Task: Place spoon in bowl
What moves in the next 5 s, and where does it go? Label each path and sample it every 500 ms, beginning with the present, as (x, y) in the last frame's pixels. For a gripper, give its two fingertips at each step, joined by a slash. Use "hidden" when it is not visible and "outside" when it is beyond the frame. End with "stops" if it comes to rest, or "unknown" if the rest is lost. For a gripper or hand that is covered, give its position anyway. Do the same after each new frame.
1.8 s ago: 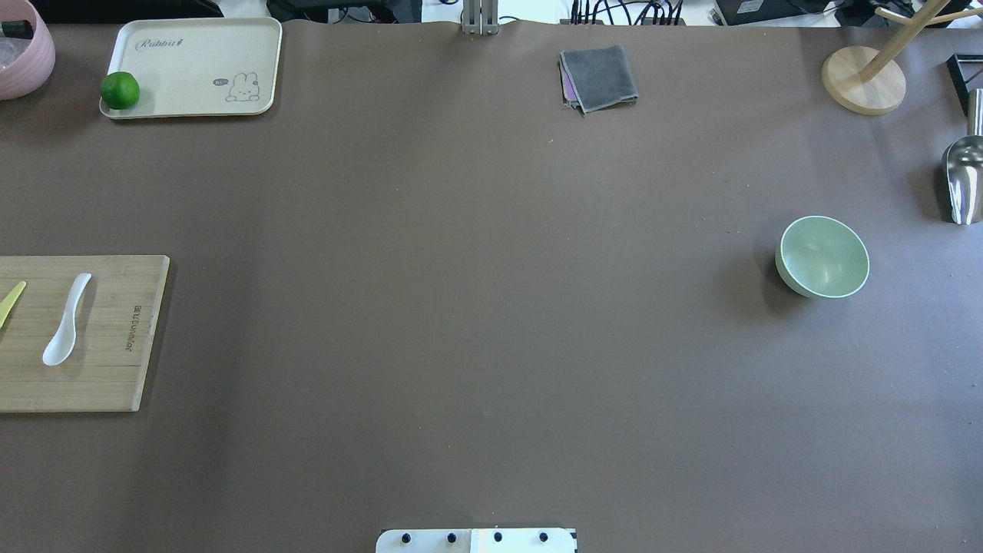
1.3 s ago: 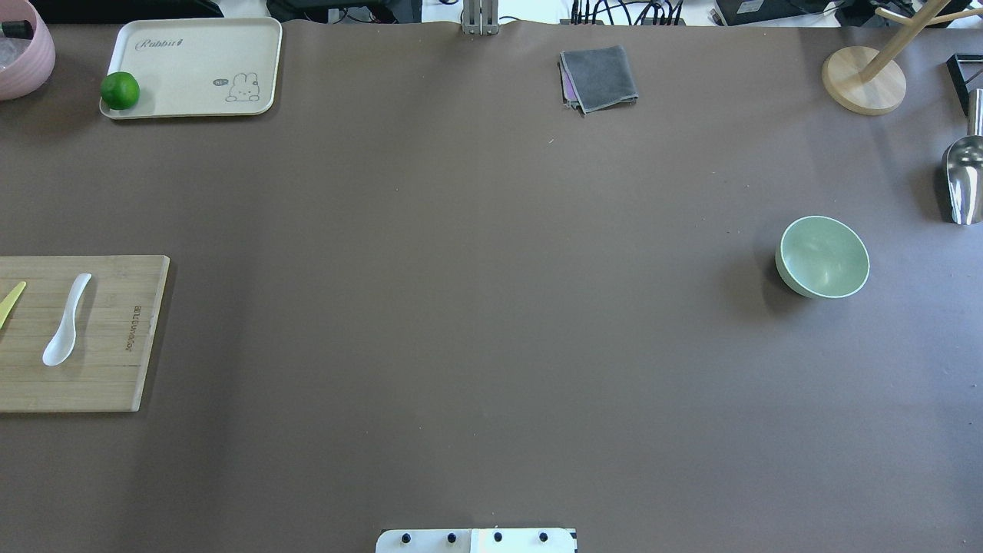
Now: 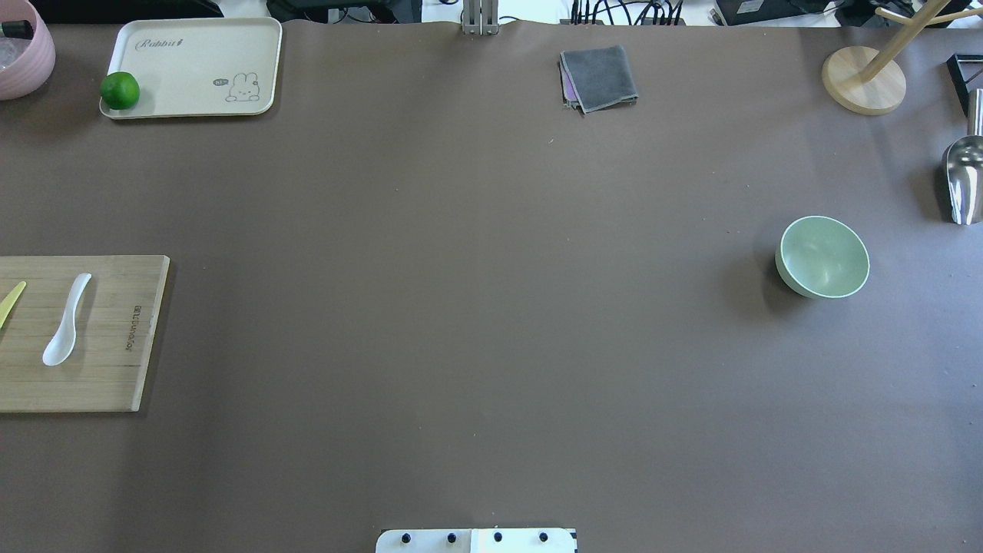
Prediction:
light green bowl: (822, 258) (822, 258) (822, 258) (822, 258) (821, 255) (821, 251) (820, 248) (786, 231) (641, 272) (526, 315) (485, 330)
robot's left gripper: outside outside outside outside outside outside outside outside outside/(23, 270) (23, 266)/(75, 267) (52, 271)/(99, 272)
robot's right gripper: outside outside outside (928, 235)/(974, 229) (856, 242)/(899, 237) (847, 248)/(882, 244) (854, 247)/(858, 246) (815, 234)/(816, 234) (673, 276)/(675, 276) (565, 322)/(568, 322) (525, 339)/(527, 339)

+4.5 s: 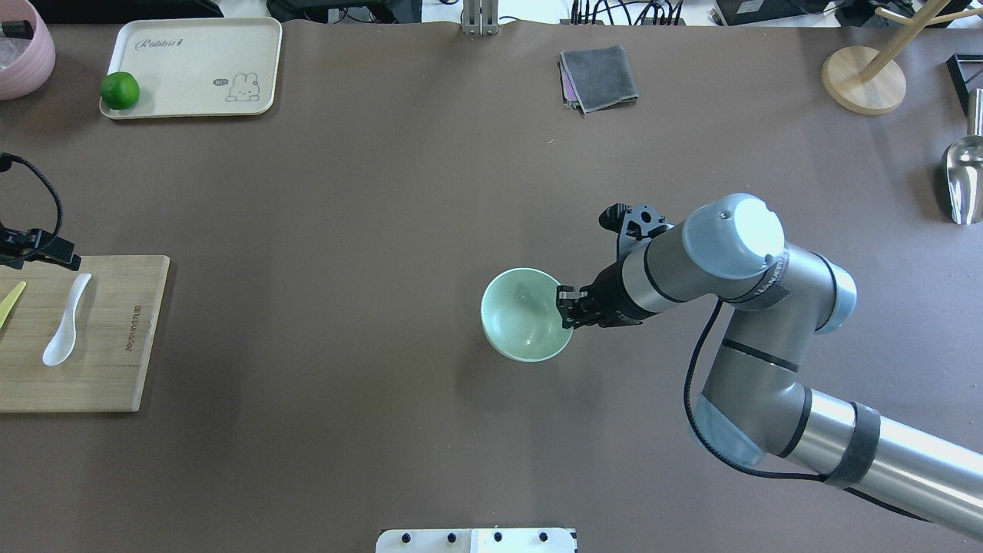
light green bowl: (527, 315) (485, 330) (473, 330) stops
white soup spoon: (66, 323) (66, 323) (66, 323) (66, 323) (66, 323) (78, 316) (143, 290) (380, 289) (474, 294) (470, 321) (470, 321)
robot's left gripper: (23, 266)/(75, 267) (52, 271)/(98, 272) (55, 286)/(97, 288) (47, 297)/(86, 299) (54, 304)/(88, 306) (71, 305)/(86, 305) (146, 264)/(156, 263) (362, 263)/(372, 261) (465, 270)/(476, 267) (402, 270)/(455, 258) (226, 223)/(284, 225)
robot's right gripper: (566, 322)/(568, 322) (525, 339)/(527, 339) (515, 338)/(517, 338) (498, 327)/(532, 333) (488, 315)/(545, 326) (492, 307)/(549, 319) (514, 281)/(571, 295) (594, 239)/(649, 251) (664, 192)/(719, 208) (681, 180)/(736, 196) (772, 167)/(827, 179)

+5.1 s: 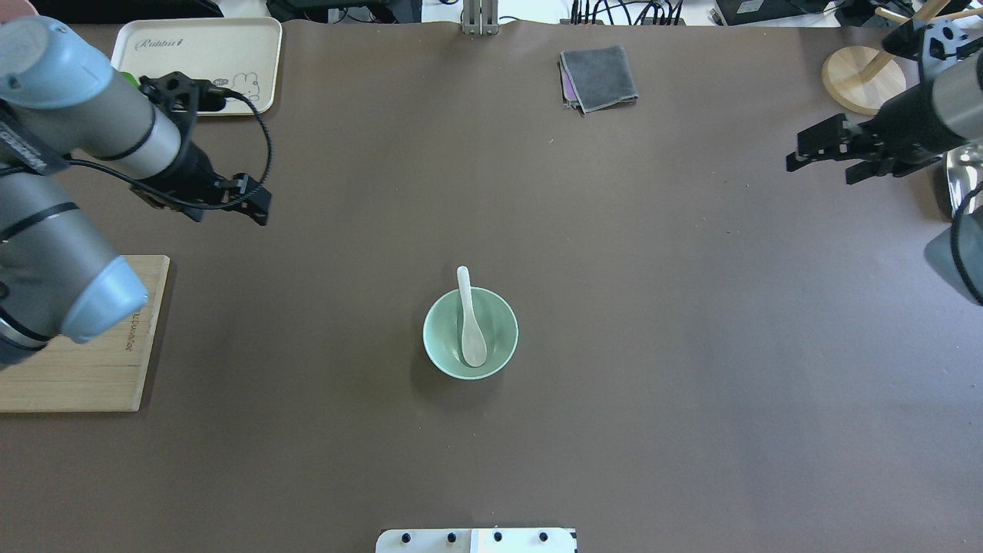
robot's left gripper: (202, 217)/(261, 221) outside/(17, 180) outside outside outside outside outside outside stops
robot's right gripper: (790, 166)/(846, 177) (948, 162)/outside outside outside outside outside outside outside outside outside outside

